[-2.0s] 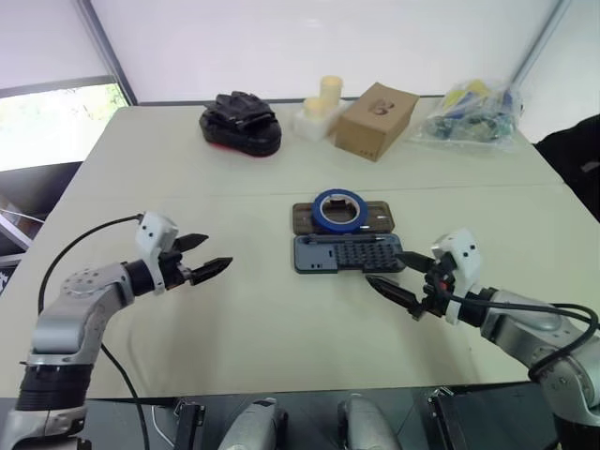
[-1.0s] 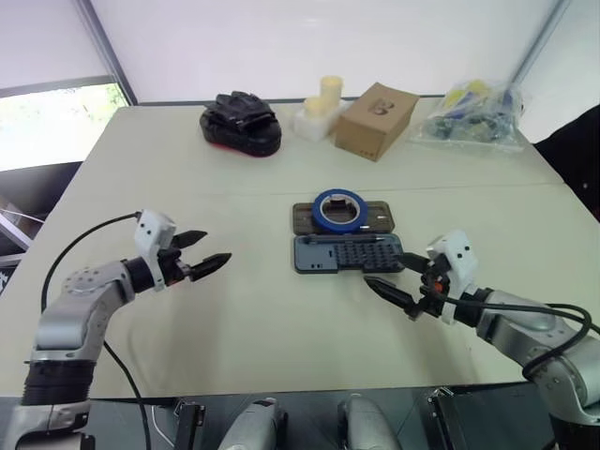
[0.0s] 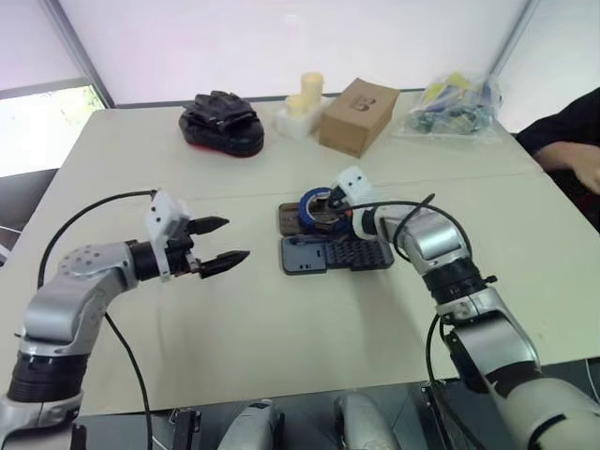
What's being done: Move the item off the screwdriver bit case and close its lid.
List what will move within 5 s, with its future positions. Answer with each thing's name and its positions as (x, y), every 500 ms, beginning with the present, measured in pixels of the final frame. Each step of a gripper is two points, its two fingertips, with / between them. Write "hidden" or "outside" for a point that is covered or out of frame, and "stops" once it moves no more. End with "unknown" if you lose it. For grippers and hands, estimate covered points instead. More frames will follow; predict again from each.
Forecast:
blue tape roll: (325, 209) (347, 193) (372, 172) (442, 179) (530, 229) (524, 244) (525, 245) hidden (516, 240) (520, 242) (514, 239)
screwdriver bit case with translucent lid: (334, 235) (334, 235) (335, 235) (337, 235) (339, 235) (341, 235) (341, 235) (334, 235) (336, 237) (349, 247) (336, 276)
left gripper: (230, 221)/(250, 252) (232, 220)/(256, 250) (236, 218)/(261, 247) (248, 219)/(271, 249) (254, 216)/(274, 245) (248, 206)/(269, 235) (247, 201)/(267, 231) (252, 220)/(272, 251) (252, 226)/(273, 258) (254, 229)/(274, 262) (258, 233)/(277, 266)
right gripper: (306, 228)/(317, 201) (326, 210)/(336, 191) (348, 188)/(359, 174) (409, 193)/(420, 179) (490, 225)/(510, 208) (478, 208)/(508, 189) (425, 187)/(454, 164) (382, 187)/(406, 159) (363, 208)/(374, 182) (375, 210)/(376, 200) (367, 233)/(364, 225)

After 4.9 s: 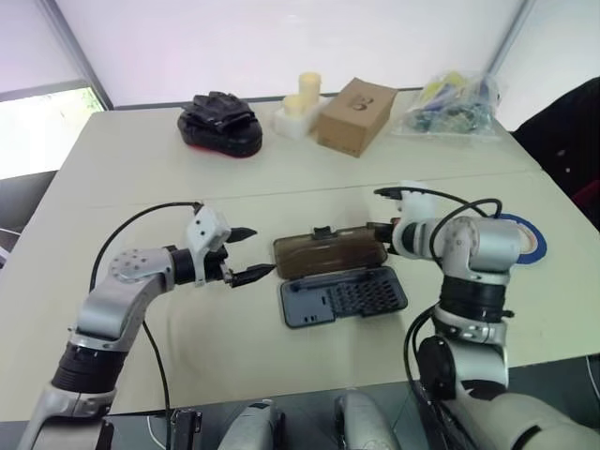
blue tape roll: (514, 239) (516, 240) (516, 240) hidden (522, 244) (524, 245) (526, 246) (518, 247) (508, 249) (518, 249) (523, 248)
screwdriver bit case with translucent lid: (338, 276) (324, 279) (321, 279) (323, 280) (325, 280) (326, 280) (327, 280) (324, 281) (320, 284) (323, 278) (324, 275)
left gripper: (258, 233)/(277, 265) (259, 234)/(277, 268) (259, 234)/(277, 267) (273, 248)/(282, 265) (281, 286)/(284, 293) (286, 304)/(287, 307) (290, 299)/(291, 302) (291, 298)/(292, 301) (290, 301)/(291, 304) (290, 300)/(291, 303) (285, 296)/(286, 299)
right gripper: (369, 232)/(367, 224) (360, 238)/(356, 230) (351, 251)/(356, 233) (361, 220)/(387, 197) (359, 217)/(389, 190) (351, 229)/(368, 203) (346, 245)/(356, 213) (340, 251)/(346, 228) (343, 259)/(343, 248) (355, 269)/(354, 259) (356, 270)/(357, 260)

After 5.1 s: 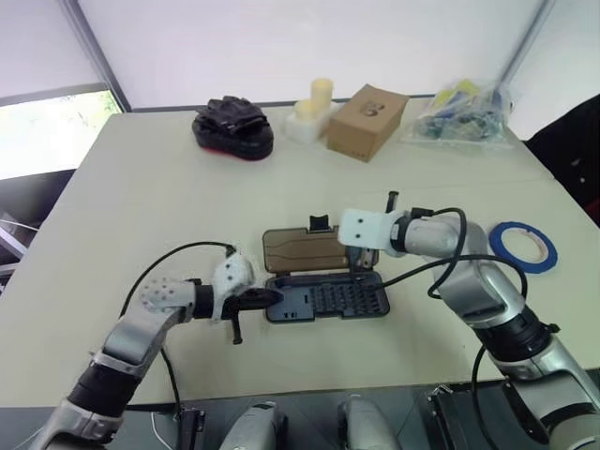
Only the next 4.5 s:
blue tape roll: (523, 247) (526, 246) (524, 243) (524, 243) (530, 248) (529, 247) (527, 246) (530, 249) (534, 253) (533, 254)
screwdriver bit case with translucent lid: (324, 275) (329, 262) (327, 258) (332, 262) (336, 284) stops
left gripper: (283, 295)/(284, 298) (234, 216)/(235, 218) (283, 225)/(284, 228) (295, 224)/(295, 227) (296, 289)/(295, 292) (325, 220)/(325, 223) (333, 259)/(332, 262) (334, 260)/(333, 263) (334, 262)/(333, 265) (330, 252)/(330, 255)
right gripper: (355, 270)/(357, 260) (357, 263)/(359, 254) (352, 262)/(355, 250) (321, 195)/(344, 145) (359, 209)/(384, 168) (330, 313)/(332, 309) (326, 309)/(328, 306) (329, 307)/(330, 303) (331, 305)/(333, 301) (340, 298)/(342, 294)

